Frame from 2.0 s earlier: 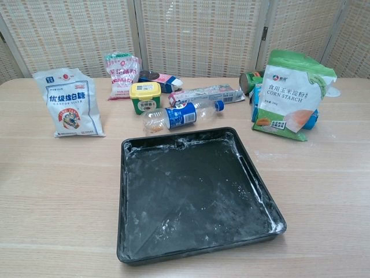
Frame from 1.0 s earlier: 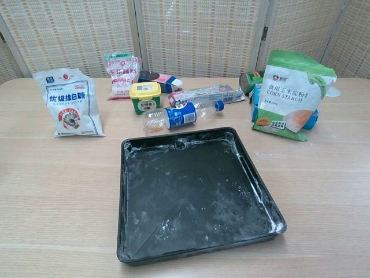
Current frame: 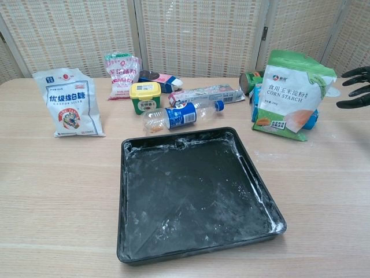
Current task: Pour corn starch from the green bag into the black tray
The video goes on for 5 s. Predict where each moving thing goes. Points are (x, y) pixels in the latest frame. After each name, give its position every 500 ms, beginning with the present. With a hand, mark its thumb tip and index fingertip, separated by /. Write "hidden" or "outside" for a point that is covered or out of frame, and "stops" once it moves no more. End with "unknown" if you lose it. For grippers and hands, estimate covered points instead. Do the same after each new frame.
green corn starch bag: (292, 95) (289, 96) (282, 98) (281, 101) (281, 103) (275, 112) (270, 122) (250, 149) (250, 149) (250, 149) (254, 150)
five-fingered robot hand: (337, 104)/(342, 76) (297, 94)/(309, 66) (292, 95)/(301, 73) (294, 91)/(299, 77) (297, 89)/(298, 79) (292, 98)/(293, 87) (296, 100)/(280, 84) (303, 92)/(285, 64) (286, 149)/(254, 104) (279, 166)/(243, 124) (274, 168)/(240, 134)

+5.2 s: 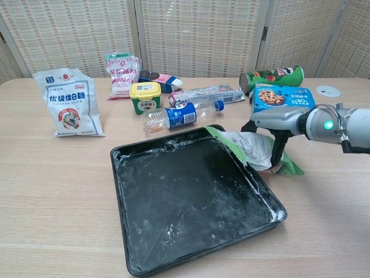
green corn starch bag: (256, 151) (257, 132) (227, 116) (203, 114) (202, 117) (207, 119) (209, 116) (214, 116) (231, 122) (253, 132) (257, 137)
five-fingered robot hand: (273, 166)/(241, 136) (267, 142)/(242, 117) (246, 120)/(217, 101) (227, 110)/(196, 96) (227, 111)/(196, 99) (228, 113)/(202, 99) (229, 112)/(207, 97) (230, 121)/(212, 102) (241, 134)/(226, 109) (259, 145)/(250, 116) (267, 150)/(264, 121)

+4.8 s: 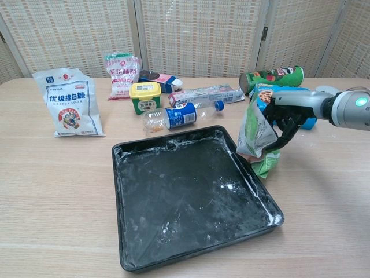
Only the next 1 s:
five-fingered robot hand: (264, 151)/(262, 120) (272, 149)/(268, 122) (302, 139)/(287, 111)

